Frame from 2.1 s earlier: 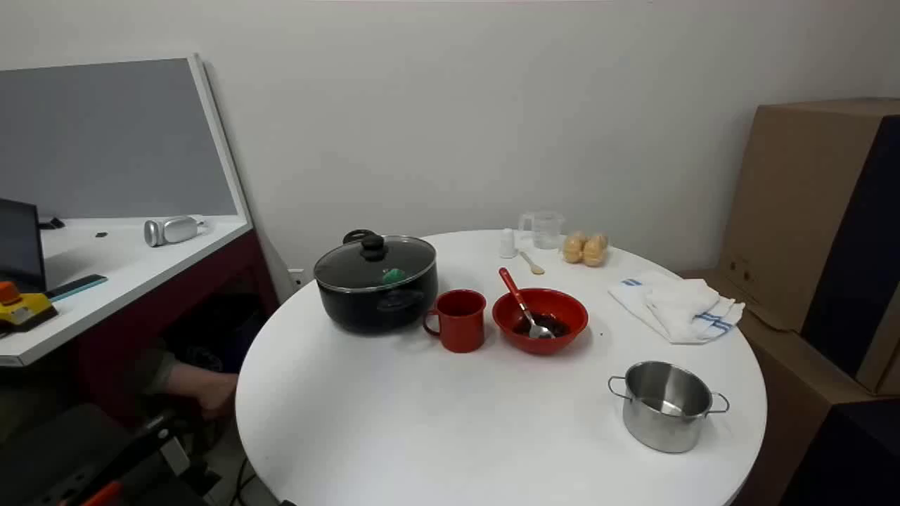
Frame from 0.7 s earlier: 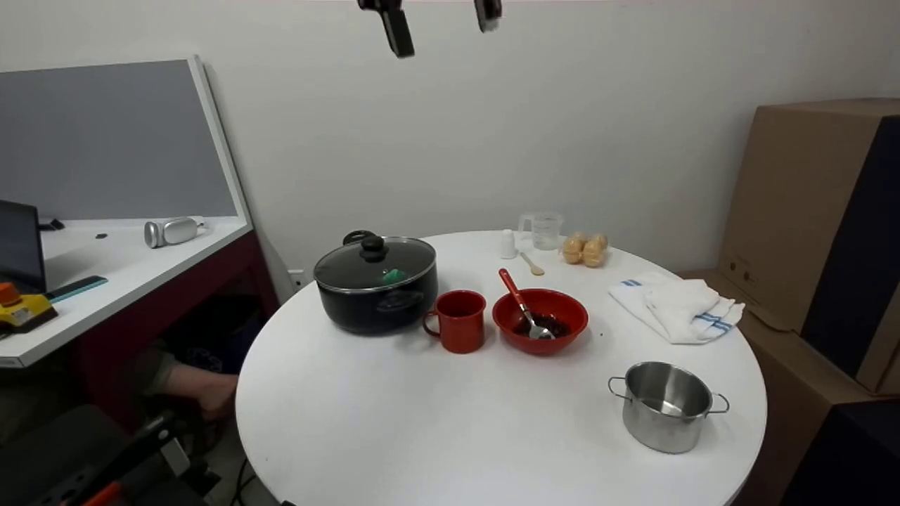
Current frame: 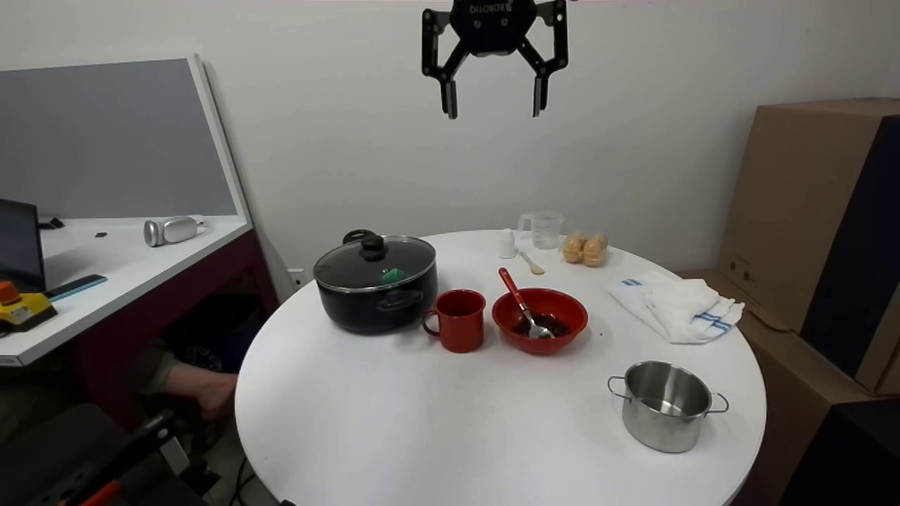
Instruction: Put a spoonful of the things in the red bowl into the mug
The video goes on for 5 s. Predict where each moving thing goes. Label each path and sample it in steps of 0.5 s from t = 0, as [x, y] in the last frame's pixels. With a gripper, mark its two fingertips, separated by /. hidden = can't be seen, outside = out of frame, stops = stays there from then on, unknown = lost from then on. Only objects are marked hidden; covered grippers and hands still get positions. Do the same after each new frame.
gripper: [537, 116]/[460, 120] [544, 116]/[466, 121] [542, 74]/[479, 85] [531, 127]/[482, 131] [554, 165]/[513, 174] [553, 188]/[515, 198] [541, 205]/[501, 211] [538, 211]/[498, 216] [542, 193]/[501, 200] [522, 221]/[481, 224] [505, 282]/[465, 285]

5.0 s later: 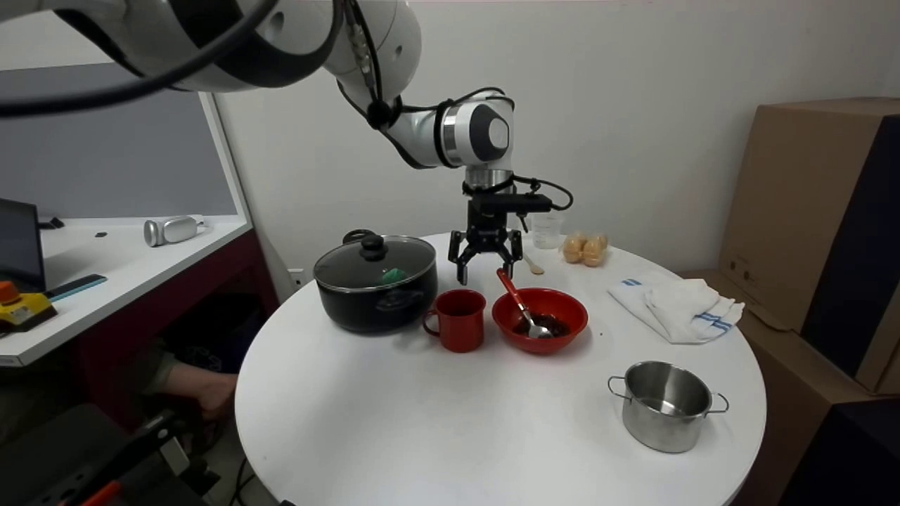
gripper: [505, 282]/[465, 285] [502, 292]/[463, 301] [506, 272]/[469, 283] [524, 271]/[490, 283] [507, 268]/[476, 280] [495, 283]/[465, 294] [499, 280]/[469, 291] [498, 283]/[473, 292] [511, 280]/[488, 289] [505, 281]/[499, 283] [504, 281]/[498, 283]

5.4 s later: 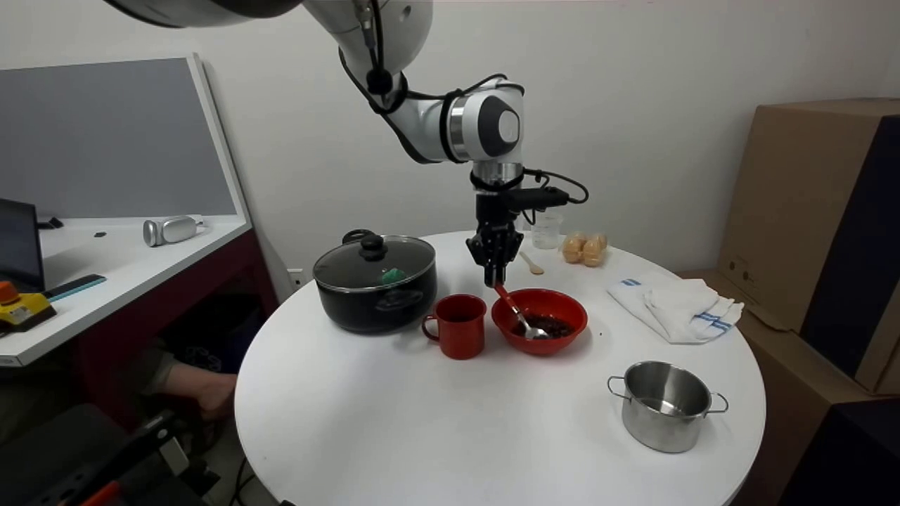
red-handled metal spoon: [516, 309] [514, 319] [512, 329] [520, 322] [512, 297] [499, 285] [486, 274] [466, 259] [447, 251] [434, 254] [429, 264]
red bowl with dark beans: [540, 320] [534, 329] [529, 337] stops
gripper: [499, 285]/[493, 287] [490, 291]/[483, 292] [491, 301]/[484, 302] [499, 294]/[492, 295] [490, 272]/[483, 272] [475, 268]/[468, 268] [463, 258]/[457, 258] [445, 242]/[438, 242] [422, 233]/[415, 233] [412, 237]/[406, 237] [406, 245]/[399, 245]

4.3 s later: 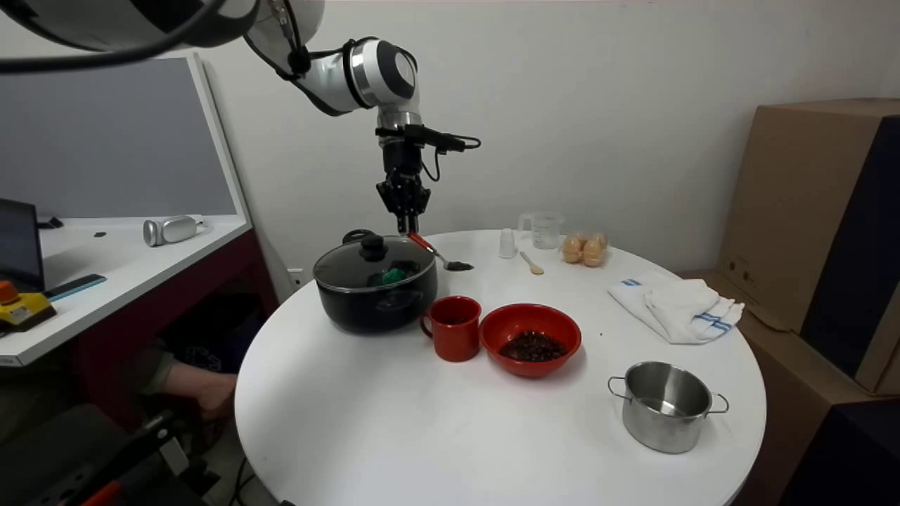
red-handled metal spoon: [436, 252] [430, 258] [427, 274] [434, 281] [440, 278] [447, 278] [425, 281] [414, 278] [425, 269] [430, 263] [424, 261]
gripper: [414, 235]/[407, 235] [408, 242]/[402, 241] [408, 254]/[401, 254] [413, 254]/[406, 255] [419, 245]/[413, 246] [425, 241]/[419, 243] [403, 244]/[397, 246] [384, 245]/[379, 247] [401, 231]/[395, 233] [407, 226]/[401, 228] [400, 221]/[394, 223]

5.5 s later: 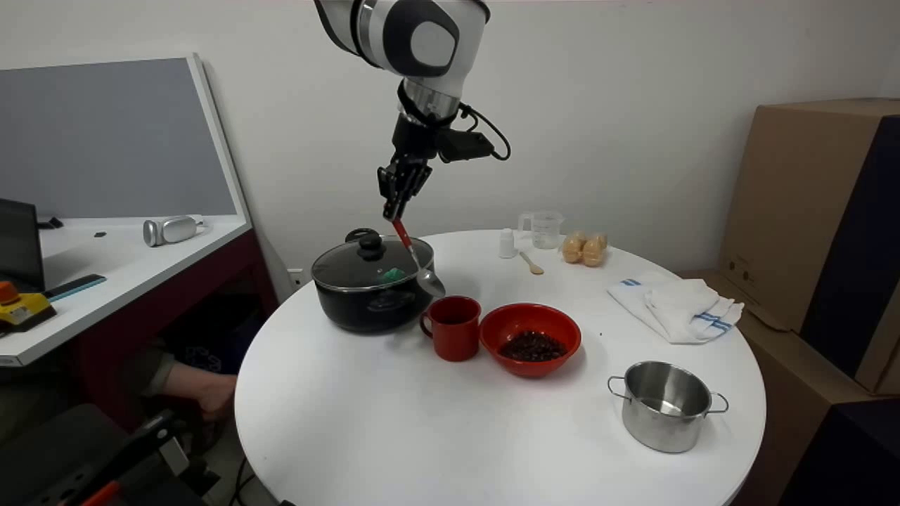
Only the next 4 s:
red-handled metal spoon: [418, 259] [445, 270] [505, 280] [524, 304] [517, 315] stops
gripper: [396, 219]/[390, 221] [424, 229]/[417, 230] [483, 237]/[475, 238] [511, 262]/[503, 263] [503, 282]/[496, 282] [512, 281]/[488, 281] [522, 239]/[483, 237] [484, 212]/[438, 206] [482, 174]/[432, 169]

